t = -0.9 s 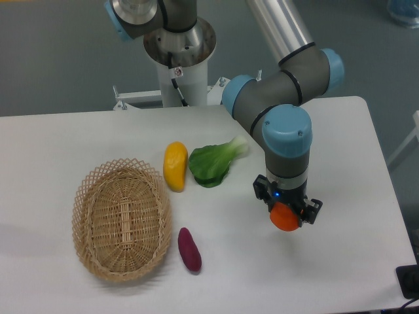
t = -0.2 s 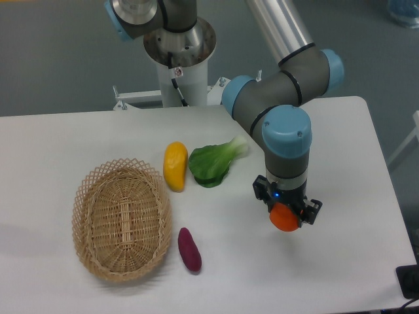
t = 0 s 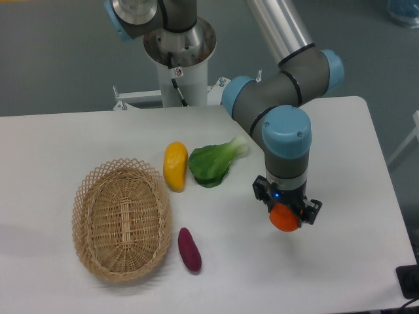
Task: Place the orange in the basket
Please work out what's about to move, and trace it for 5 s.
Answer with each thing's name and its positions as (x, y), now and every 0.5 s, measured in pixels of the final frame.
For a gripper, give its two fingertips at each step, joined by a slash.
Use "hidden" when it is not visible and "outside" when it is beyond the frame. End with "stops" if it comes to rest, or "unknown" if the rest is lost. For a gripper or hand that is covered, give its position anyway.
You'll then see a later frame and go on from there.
orange: (285, 217) (268, 222) (236, 231) (180, 241) (136, 247) (118, 247) (114, 247) stops
gripper: (298, 223)/(274, 211) (290, 225)/(266, 214) (248, 238)/(224, 227) (191, 249)/(169, 237) (142, 253)/(122, 239) (126, 253)/(106, 236) (124, 256)/(97, 235) (215, 248)/(178, 234) (286, 229)/(248, 215) (329, 208)/(293, 190) (339, 200)/(303, 182)

